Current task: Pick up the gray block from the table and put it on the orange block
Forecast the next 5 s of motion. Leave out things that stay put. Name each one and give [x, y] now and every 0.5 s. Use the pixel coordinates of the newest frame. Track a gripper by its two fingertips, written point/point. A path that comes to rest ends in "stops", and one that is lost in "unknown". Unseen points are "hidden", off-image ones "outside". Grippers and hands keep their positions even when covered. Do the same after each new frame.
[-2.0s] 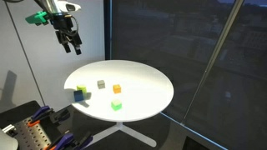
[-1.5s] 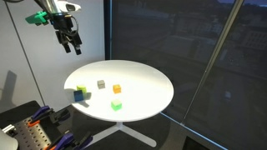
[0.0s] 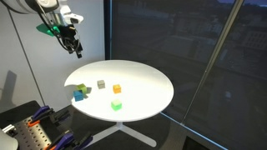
gripper: [80, 58]/[72, 54] [82, 60]/[75, 56] [87, 61]/[81, 57] [93, 61]/[87, 56] [97, 63]/[92, 59] [99, 68]/[94, 63] [100, 72]/[95, 67] [101, 75]/[97, 70] stops

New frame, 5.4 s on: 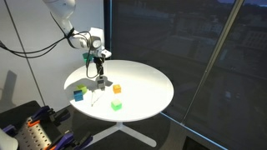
gripper: [101, 79]/[99, 74] [102, 80]/[100, 75] [103, 81]/[100, 77] [103, 83]/[101, 78] [103, 84]/[101, 80] [103, 85]/[101, 81] [103, 86]/[101, 82] [103, 86]/[101, 84] [102, 86]/[101, 84] [103, 83]/[101, 81] [102, 80]/[101, 77]

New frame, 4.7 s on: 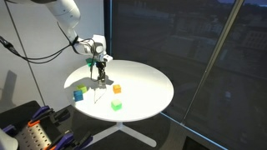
gray block: [102, 82] [100, 78] [98, 75] [98, 75] [97, 74] [96, 74] [96, 74] [97, 72] [98, 70] [101, 70] [104, 70]
gripper: [103, 82]/[101, 80] [102, 79]/[100, 76] [100, 75]/[98, 73] [98, 74]/[97, 71] [97, 74]/[96, 71] [97, 74]/[96, 71] [97, 74]/[96, 71] [98, 73]/[96, 70] [99, 70]/[98, 67] [101, 69]/[101, 66] [104, 70]/[104, 67]

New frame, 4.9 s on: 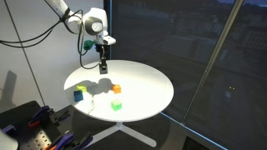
gray block: [103, 70] [106, 70] [109, 71] [111, 73] [114, 75] [116, 76] stops
gripper: [104, 70]/[103, 67] [107, 71]/[106, 68] [109, 72]/[109, 69] [112, 75]/[112, 72] [116, 75]/[115, 72] [117, 76]/[115, 73] stops

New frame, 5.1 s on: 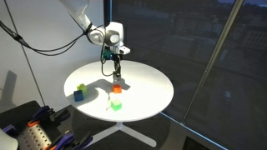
gray block: [117, 78] [117, 79] [118, 80] [118, 81] [117, 82] stops
gripper: [118, 77]/[117, 74] [119, 79]/[118, 76] [119, 80]/[118, 77] [119, 81]/[118, 78] [118, 82]/[117, 80] [118, 83]/[117, 80] [119, 82]/[118, 79] [119, 83]/[118, 81] [119, 84]/[118, 80] [120, 83]/[118, 78] [121, 80]/[119, 76]

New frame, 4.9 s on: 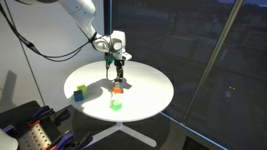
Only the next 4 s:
gripper: [120, 81]/[119, 76] [121, 78]/[119, 74] [118, 77]/[116, 73] [114, 75]/[111, 71] [110, 72]/[106, 67] [109, 66]/[105, 61] [108, 63]/[103, 58] [104, 60]/[98, 56] [102, 58]/[95, 54]

